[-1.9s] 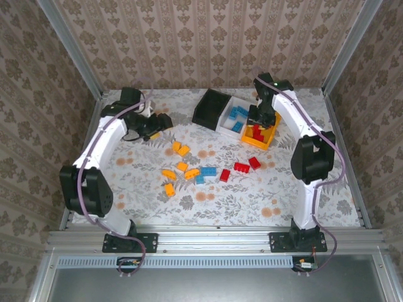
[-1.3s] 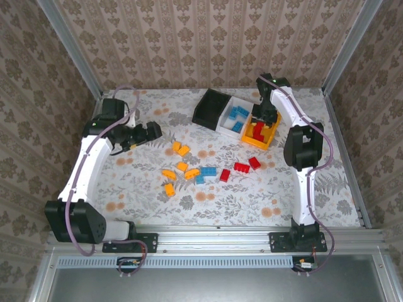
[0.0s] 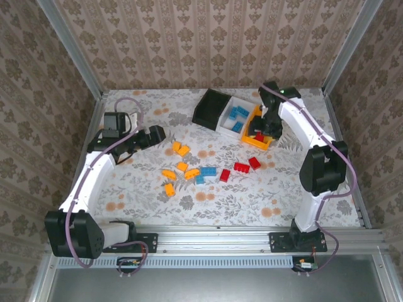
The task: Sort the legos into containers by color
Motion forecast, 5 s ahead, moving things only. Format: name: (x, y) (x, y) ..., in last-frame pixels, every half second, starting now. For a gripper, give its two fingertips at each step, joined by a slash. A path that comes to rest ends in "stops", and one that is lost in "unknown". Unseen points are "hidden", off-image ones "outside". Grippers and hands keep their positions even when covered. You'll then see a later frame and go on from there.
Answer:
red lego brick: (254, 163) (254, 163) (255, 163) (255, 164) (257, 155) (258, 140) (259, 128) (259, 127) (257, 124) stops
robot's left gripper: (146, 142)/(164, 134) (166, 144)/(184, 140) (168, 147)/(187, 143) (167, 146)/(186, 143) (166, 147)/(185, 143) (169, 145)/(188, 141) (165, 144)/(183, 140) (151, 150)/(170, 144) (151, 151)/(170, 145) (172, 152)/(191, 150) (207, 163)/(225, 170)
robot's right gripper: (253, 136)/(267, 139) (252, 167)/(266, 168) (252, 168)/(264, 169) (250, 165)/(262, 166) (252, 165)/(259, 165) (255, 159)/(263, 160) (255, 123)/(261, 127) (256, 124)/(261, 131) (255, 122)/(263, 131) (255, 122)/(266, 131) (264, 158)/(277, 166)

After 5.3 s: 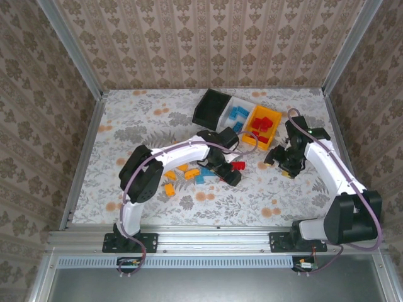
long red lego brick: (237, 165) (237, 165) (237, 165) (237, 165) (237, 165) (237, 165) (237, 165) (237, 165) (255, 138) (260, 124) (259, 130)
red lego brick: (225, 176) (225, 176) hidden hidden hidden (218, 167) stops
robot's left gripper: (219, 172)/(234, 183) (220, 173)/(232, 182) (220, 174)/(227, 180) (212, 158)/(219, 161) (218, 139)/(227, 140) (194, 150)/(205, 150) (179, 157)/(190, 157) (179, 156)/(190, 155) (179, 155)/(190, 154) (170, 156)/(183, 156) (168, 157)/(182, 156)
robot's right gripper: (268, 165)/(282, 173) (272, 168)/(286, 177) (272, 169)/(286, 177) (269, 166)/(283, 175) (261, 166)/(277, 176) (235, 166)/(253, 171) (228, 166)/(244, 169) (231, 166)/(243, 168) (251, 134)/(263, 138) (251, 121)/(266, 126) (249, 113)/(264, 119)

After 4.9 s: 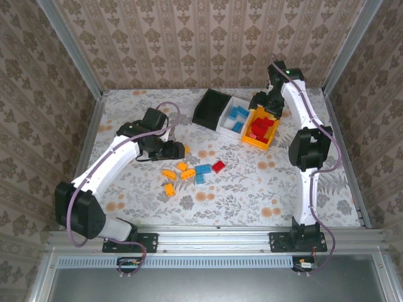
red lego brick: (218, 167) (218, 167) (218, 167) (220, 168) (222, 168) (225, 169) (225, 169) (230, 171) stops
long blue lego brick: (203, 169) (203, 169) (203, 169) (206, 171) (209, 172) (212, 174) (212, 174) (213, 175) (215, 172) (218, 167) (222, 155)
robot's left gripper: (167, 157)/(181, 156) (168, 157)/(182, 156) (157, 160)/(170, 157) (156, 160)/(170, 157) (156, 162)/(170, 158) (158, 162)/(171, 159) (158, 163)/(172, 159) (160, 163)/(173, 160) (160, 161)/(173, 157) stops
robot's right gripper: (252, 111)/(268, 118) (208, 149)/(225, 151) (198, 163)/(214, 164) (196, 164)/(212, 164) (197, 166)/(212, 164) (203, 168)/(220, 166) (199, 167)/(215, 165) (206, 176)/(222, 173) (207, 178)/(224, 175) (210, 175)/(224, 174) (223, 129)/(236, 131)

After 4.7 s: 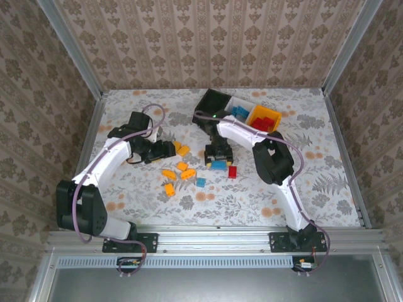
red lego brick: (232, 172) (232, 172) (232, 172) (232, 172) (232, 172) (232, 172) (232, 172) (237, 166) (251, 140) (261, 121) (264, 122)
long blue lego brick: (219, 165) (224, 148) (229, 131) (229, 126) hidden hidden hidden hidden (229, 126) stops
robot's left gripper: (161, 158)/(174, 155) (159, 158)/(172, 155) (157, 163)/(170, 159) (160, 163)/(174, 159) (168, 156)/(182, 153) (171, 154)/(184, 151) (171, 154)/(184, 151) (171, 154)/(184, 150) (171, 154)/(184, 151) (164, 157)/(178, 153) (159, 162)/(173, 158)
robot's right gripper: (212, 166)/(226, 165) (231, 116)/(244, 119) (233, 114)/(248, 119) (233, 112)/(249, 118) (225, 139)/(243, 141) (223, 170)/(241, 170) (225, 173)/(238, 173) (230, 172)/(238, 172) (239, 144)/(247, 146) (258, 119)/(265, 121) (261, 120)/(268, 122)

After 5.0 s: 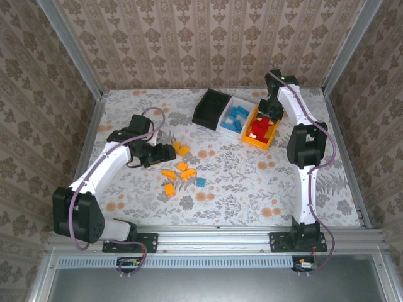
small blue lego brick: (201, 182) (201, 182) (201, 182) (201, 182) (201, 182) (201, 182) (202, 181) (203, 180) (215, 158) (233, 122) (236, 115)
robot's left gripper: (159, 162)/(173, 158) (160, 163)/(174, 158) (160, 164)/(174, 158) (160, 163)/(175, 156) (153, 165)/(167, 157) (152, 167)/(166, 158) (151, 168)/(166, 159) (151, 168)/(166, 159) (150, 168)/(165, 159) (149, 169)/(165, 160) (147, 173)/(163, 165)
robot's right gripper: (261, 120)/(268, 122) (258, 119)/(270, 123) (252, 106)/(266, 113) (210, 132)/(225, 134) (194, 171)/(209, 166) (195, 185)/(209, 177) (199, 189)/(210, 179) (199, 182)/(205, 176) (212, 164)/(219, 161) (233, 110)/(240, 113) (233, 112)/(240, 116)

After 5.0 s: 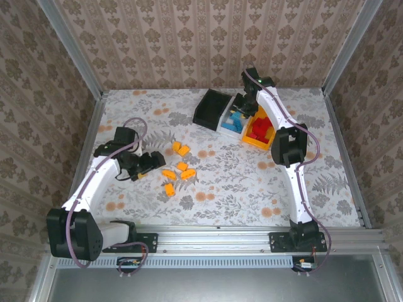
orange lego brick: (176, 146) (176, 146) (176, 146) (176, 146) (175, 146) (175, 146) (181, 142) (196, 117) (211, 106) (219, 107) (220, 108)
robot's left gripper: (147, 173)/(163, 165) (149, 172)/(165, 164) (158, 169)/(175, 164) (166, 141)/(180, 139) (167, 144)/(180, 143) (167, 147)/(179, 147) (174, 150)/(181, 149) (194, 119)/(199, 115) (210, 106)/(214, 102) (206, 110)/(214, 103) (184, 147)/(196, 149)
robot's right gripper: (233, 112)/(240, 116) (230, 110)/(241, 117) (226, 116)/(238, 122) (230, 147)/(242, 153) (234, 151)/(247, 158) (231, 154)/(245, 161) (228, 152)/(242, 159) (236, 148)/(249, 154) (237, 146)/(249, 154) (239, 146)/(252, 154) (237, 149)/(250, 156)

